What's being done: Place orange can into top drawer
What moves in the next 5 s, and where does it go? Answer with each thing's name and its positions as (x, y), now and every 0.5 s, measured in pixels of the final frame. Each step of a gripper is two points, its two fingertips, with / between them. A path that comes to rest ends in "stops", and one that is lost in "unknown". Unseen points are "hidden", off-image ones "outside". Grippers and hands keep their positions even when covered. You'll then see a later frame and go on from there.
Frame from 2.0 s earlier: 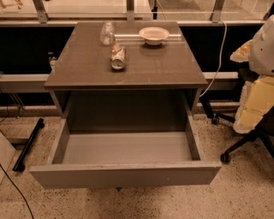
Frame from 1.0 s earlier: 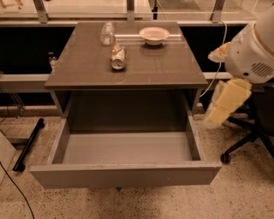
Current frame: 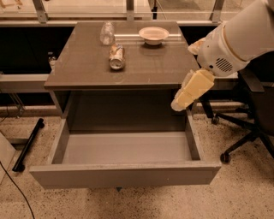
orange can: (118, 57) (118, 57) (118, 57) (118, 57) (118, 57) (118, 57) (118, 57) (118, 57) (117, 56) (115, 55) (113, 54)
yellow-fingered robot gripper: (175, 107)/(189, 48) (159, 100)/(177, 47) (142, 92)/(165, 45) (128, 86)/(154, 45) (119, 81)/(144, 45) (109, 76)/(134, 45) (102, 72)/(121, 45) (98, 68)/(116, 46) (98, 65)/(115, 47) (101, 63)/(116, 48) (103, 61)/(117, 50)

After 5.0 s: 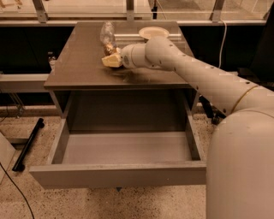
orange can: (113, 54) (115, 54) (118, 62) (126, 80) (141, 96) (143, 98) (144, 99) (137, 107) (134, 115) (136, 121) (138, 127)
yellow-fingered robot gripper: (103, 61)/(117, 50) (106, 62)/(121, 50) (110, 71)/(125, 57) (118, 91)/(135, 74) (134, 109)/(152, 91) (136, 111)/(153, 92) (137, 112)/(154, 94) (132, 118)/(147, 101) (128, 125)/(143, 109) (130, 131)/(144, 116) (132, 136)/(146, 122)

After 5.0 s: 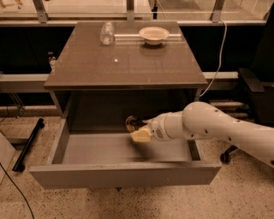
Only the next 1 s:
orange can: (138, 127) (139, 134) (138, 135)
yellow-fingered robot gripper: (132, 136)/(146, 122) (133, 143)/(146, 129) (133, 145)/(148, 131)

